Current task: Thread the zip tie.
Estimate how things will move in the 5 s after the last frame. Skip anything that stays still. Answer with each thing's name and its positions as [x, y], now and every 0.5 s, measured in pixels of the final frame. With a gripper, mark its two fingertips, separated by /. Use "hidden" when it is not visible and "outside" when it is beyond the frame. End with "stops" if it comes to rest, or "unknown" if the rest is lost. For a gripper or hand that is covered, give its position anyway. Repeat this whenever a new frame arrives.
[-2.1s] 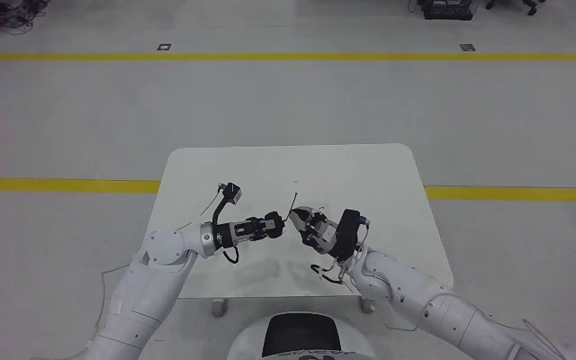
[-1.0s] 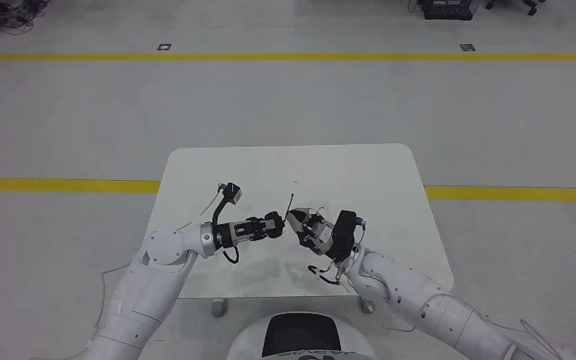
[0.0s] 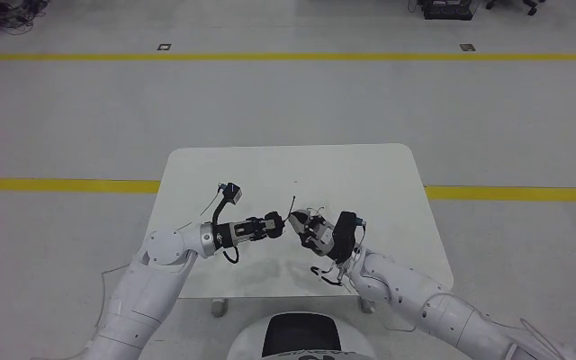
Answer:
black zip tie: [289, 212] [288, 214] [291, 216] [292, 213] [287, 209] [277, 204] stops
robot's left gripper: [283, 222]/[283, 222] [283, 222]/[283, 222] [283, 222]/[283, 222] [283, 222]/[283, 222] [275, 212]/[274, 212] [273, 212]/[273, 211] stops
robot's right gripper: [289, 215]/[289, 214] [285, 217]/[285, 217] [290, 226]/[300, 209] [293, 245]/[317, 202] [302, 257]/[321, 213] [296, 251]/[313, 212] [299, 242]/[318, 214] [305, 229]/[323, 213] [308, 221]/[324, 215] [304, 228]/[313, 230] [329, 226]/[318, 240]

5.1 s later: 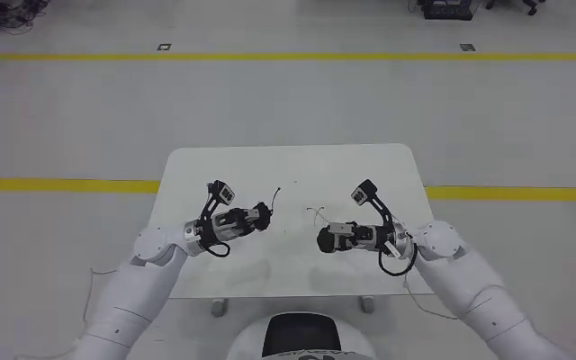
black zip tie: [274, 202] [280, 199] [287, 197] [280, 188] [285, 193] [290, 198] [294, 202] [296, 204] [293, 207] [291, 210] [290, 212]
robot's left gripper: [270, 211]/[270, 211] [279, 215]/[279, 214] [285, 208]/[285, 208] [280, 199]/[280, 199] [287, 206]/[287, 206] [291, 211]/[291, 211] [295, 216]/[295, 216] stops
robot's right gripper: [331, 227]/[318, 242] [337, 212]/[316, 234] [338, 208]/[309, 236] [343, 202]/[304, 234] [331, 202]/[300, 231] [319, 206]/[296, 228] [312, 209]/[295, 226] [310, 210]/[296, 225] [308, 212]/[297, 223] [303, 218]/[302, 218] [303, 216]/[303, 217]

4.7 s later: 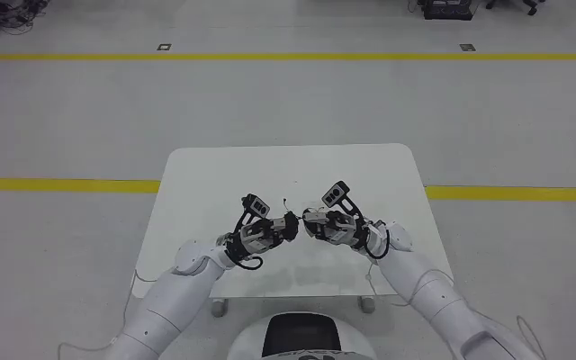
black zip tie: [292, 212] [290, 212] [291, 212] [292, 212] [294, 213] [296, 213] [299, 213] [302, 213] [304, 212] stops
robot's right gripper: [303, 217]/[303, 217] [303, 216]/[303, 217] [304, 215]/[304, 216] [305, 214]/[305, 215] [308, 213]/[307, 214] [310, 212]/[310, 213] [312, 212]/[311, 212] [314, 210]/[314, 211] [318, 208]/[317, 208] stops

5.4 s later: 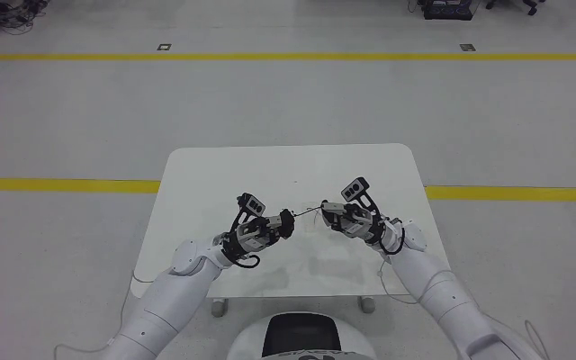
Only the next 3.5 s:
robot's right gripper: [321, 206]/[321, 206] [322, 205]/[322, 206] [325, 204]/[324, 205] [327, 203]/[327, 203] [337, 197]/[337, 198] [370, 184]/[353, 193] [402, 173]/[350, 199] [406, 171]/[353, 196]

